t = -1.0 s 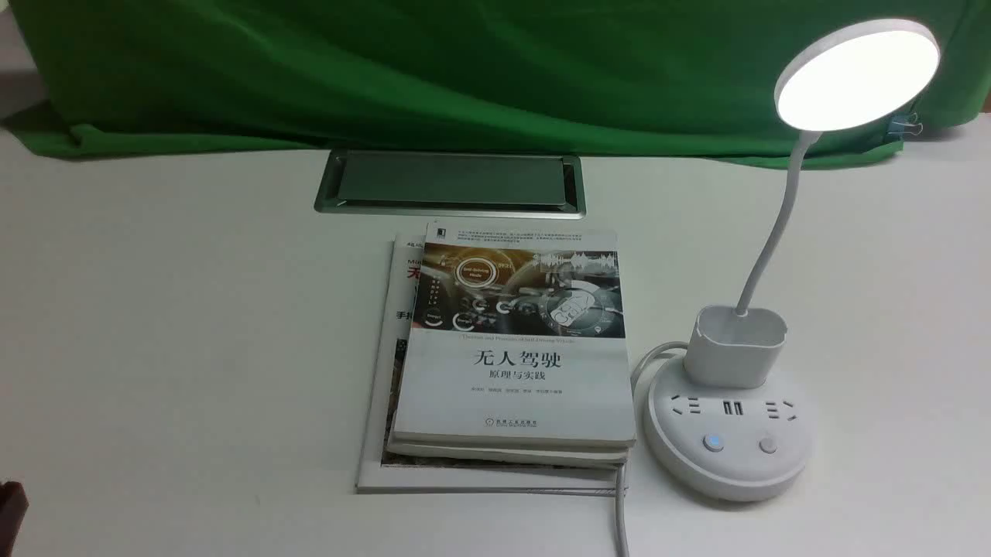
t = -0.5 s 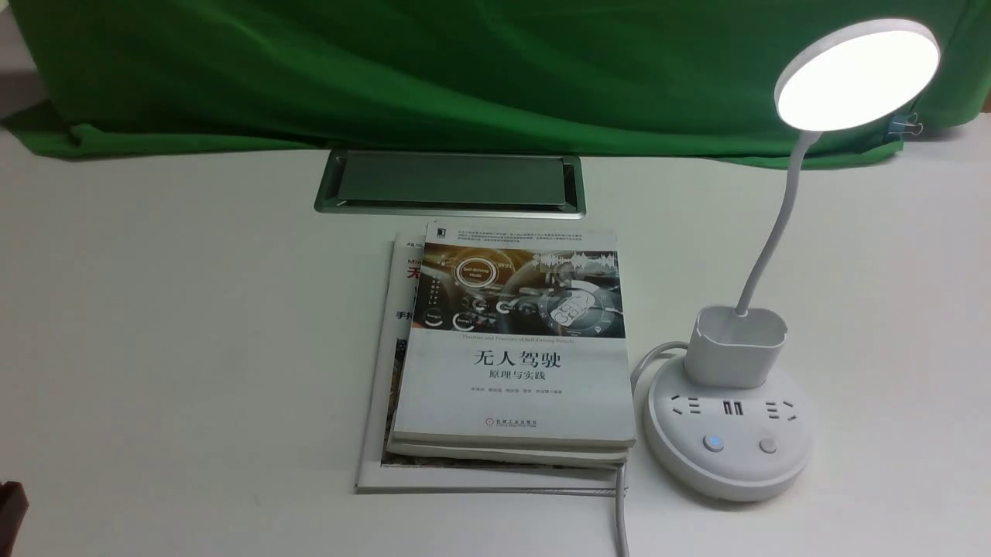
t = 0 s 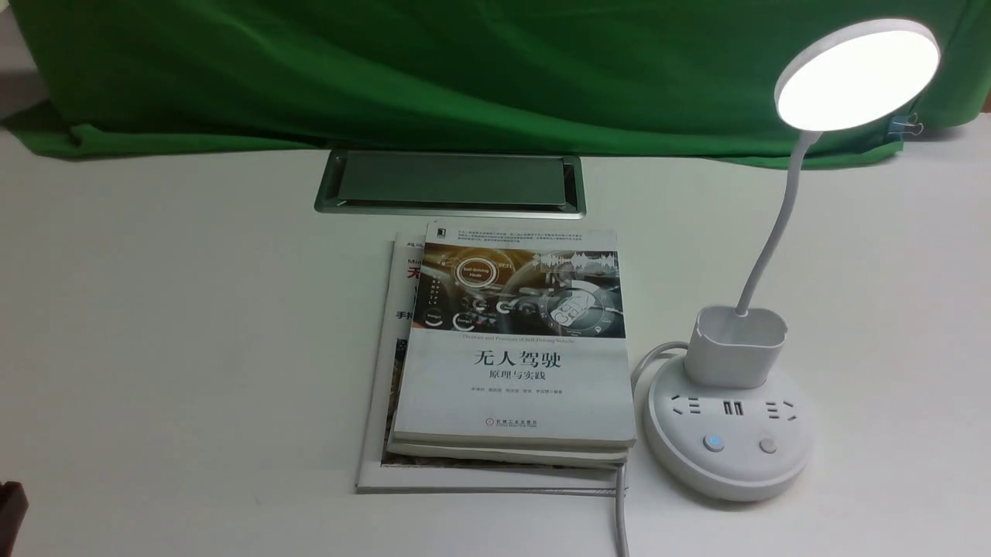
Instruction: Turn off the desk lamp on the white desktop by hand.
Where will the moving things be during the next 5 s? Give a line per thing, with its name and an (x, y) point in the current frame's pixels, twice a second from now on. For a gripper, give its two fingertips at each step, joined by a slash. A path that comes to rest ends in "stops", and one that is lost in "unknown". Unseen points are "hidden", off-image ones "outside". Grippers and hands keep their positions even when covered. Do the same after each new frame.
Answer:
robot's right gripper: outside outside (973, 409)/(980, 408) (812, 459)/(818, 458) (766, 429)/(771, 428) (757, 443)/(762, 442) (771, 404)/(776, 403) (759, 429)/(764, 428) (798, 398)/(804, 396) (912, 450)/(920, 448) outside

